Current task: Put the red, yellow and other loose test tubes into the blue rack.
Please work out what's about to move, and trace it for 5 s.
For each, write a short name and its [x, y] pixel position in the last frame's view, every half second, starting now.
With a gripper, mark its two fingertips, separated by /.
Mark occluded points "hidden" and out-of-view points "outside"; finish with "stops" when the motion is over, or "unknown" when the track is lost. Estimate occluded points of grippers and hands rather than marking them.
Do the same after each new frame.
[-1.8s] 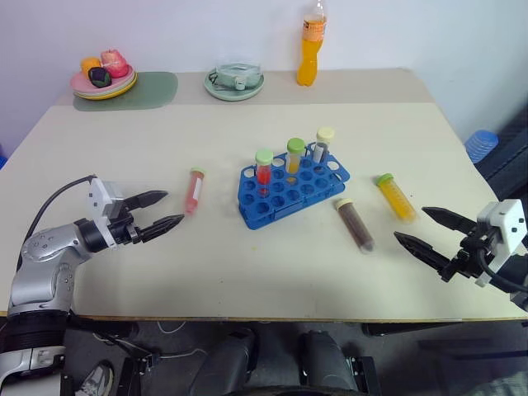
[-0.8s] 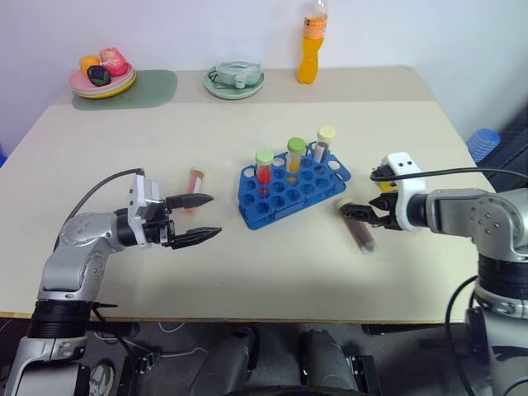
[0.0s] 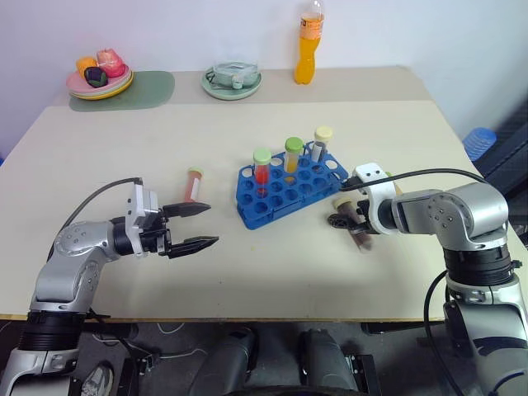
brown test tube with cream cap: [353, 224] [348, 199] [341, 168] [334, 150] [327, 151] [325, 150] [322, 152] [320, 154] [318, 166] [325, 167] [329, 167]
yellow test tube with green cap: [395, 196] hidden hidden hidden [387, 192] [384, 192] [380, 191] [375, 190] [377, 190] [383, 192] [386, 192]
red test tube with light green cap: [191, 191] [190, 191] [189, 192] [187, 192] [184, 193] [182, 194] [179, 194] [174, 196] [175, 196] [181, 194] [184, 193]
left gripper: [211, 207]/[219, 238] [213, 202]/[222, 233] [215, 196]/[226, 226] [218, 188]/[230, 217] [220, 180]/[235, 207] [221, 179]/[236, 206] [221, 180]/[235, 207] [219, 180]/[234, 207] [222, 181]/[238, 208] [230, 181]/[244, 209] [235, 182]/[248, 210]
right gripper: [328, 220]/[356, 210] [330, 191]/[350, 183] [328, 157]/[349, 152] [324, 136]/[346, 133] [318, 136]/[339, 135] [318, 134]/[338, 135] [314, 136]/[334, 137] [312, 139]/[333, 140] [303, 143]/[339, 131] [320, 164]/[356, 144] [357, 178]/[387, 164]

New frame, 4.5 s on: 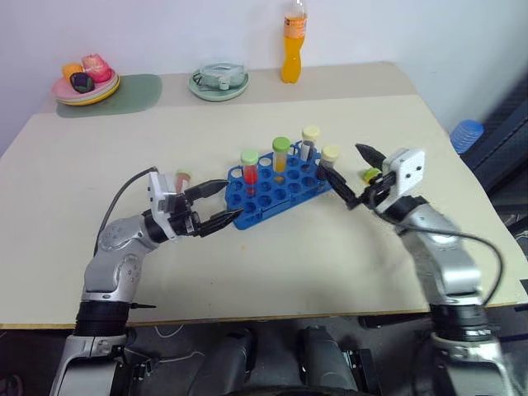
yellow test tube with green cap: [383, 192] [386, 192] [388, 192] [384, 191] [382, 189] [347, 215] [298, 186] [286, 159] [290, 163] [291, 167] [291, 175]
left gripper: [230, 181]/[244, 209] [235, 182]/[248, 210] [236, 184]/[249, 213] [237, 185]/[250, 214] [239, 186]/[252, 214] [238, 186]/[251, 214] [231, 189]/[244, 216] [227, 187]/[241, 213] [229, 182]/[245, 208] [226, 185]/[242, 210] [214, 186]/[230, 210]
right gripper: [320, 164]/[356, 144] [357, 178]/[387, 164] [372, 185]/[398, 175] [370, 188]/[392, 178] [369, 189]/[385, 177] [333, 218]/[344, 202] [284, 184]/[300, 172] [273, 152]/[293, 145] [277, 156]/[297, 150] [279, 160]/[299, 155] [276, 169]/[300, 157]

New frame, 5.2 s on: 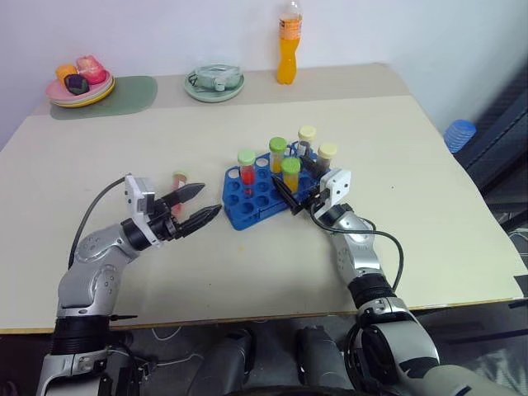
brown test tube with cream cap: [323, 165] [325, 165] [328, 167] [330, 167] [330, 167] [332, 167] [327, 167] [334, 168] stops
yellow test tube with green cap: [290, 180] [295, 180] [299, 180] [300, 180] [301, 180] [303, 180] [298, 180] [304, 180] stops
red test tube with light green cap: [177, 195] [180, 194] [183, 193] [184, 193] [184, 191] [182, 190] [195, 195] [236, 179] [275, 181] [292, 185] [288, 183]
left gripper: [205, 184]/[223, 205] [177, 181]/[202, 190] [177, 176]/[184, 174] [178, 170]/[193, 176] [182, 177]/[203, 181] [177, 180]/[196, 177] [195, 181]/[206, 184] [236, 166]/[248, 176] [272, 170]/[287, 183] [291, 172]/[307, 183] [285, 170]/[300, 181]
right gripper: [271, 176]/[300, 156] [287, 202]/[314, 177] [328, 210]/[351, 177] [322, 206]/[341, 171] [326, 206]/[345, 172] [323, 207]/[343, 172] [328, 212]/[349, 178] [341, 225]/[363, 195] [356, 240]/[379, 211] [372, 243]/[399, 212] [373, 238]/[402, 208]

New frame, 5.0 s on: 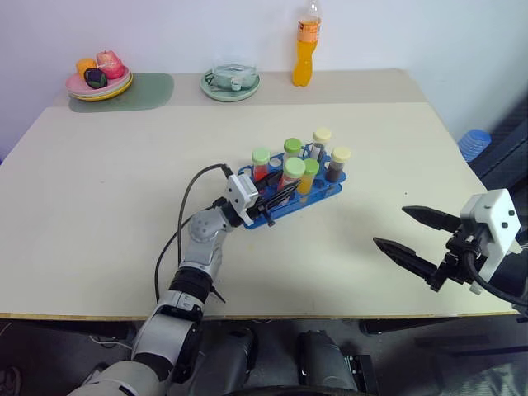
red test tube with light green cap: [288, 183] [284, 184] [283, 185] [281, 185] [280, 185] [280, 185] [278, 184] [279, 175] [276, 181] [278, 187] [281, 188]
left gripper: [285, 170]/[300, 181] [281, 172]/[297, 182] [280, 172]/[296, 183] [278, 174]/[294, 184] [277, 174]/[293, 184] [276, 173]/[292, 183] [273, 173]/[291, 182] [274, 163]/[291, 173] [271, 169]/[288, 179] [273, 175]/[289, 186] [276, 176]/[292, 187]
right gripper: [373, 238]/[402, 208] [371, 239]/[400, 210] [371, 242]/[399, 213] [369, 244]/[397, 214] [369, 246]/[396, 215] [367, 246]/[395, 216] [368, 245]/[395, 215] [367, 245]/[394, 215] [366, 246]/[394, 217] stops

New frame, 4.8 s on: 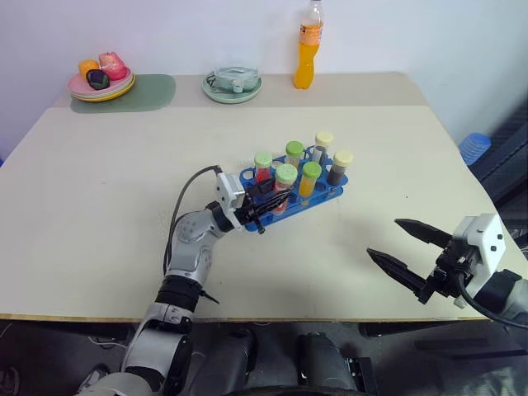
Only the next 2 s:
left gripper: [277, 178]/[293, 191] [274, 173]/[291, 183] [273, 175]/[290, 184] [275, 179]/[292, 198] [271, 176]/[291, 206]

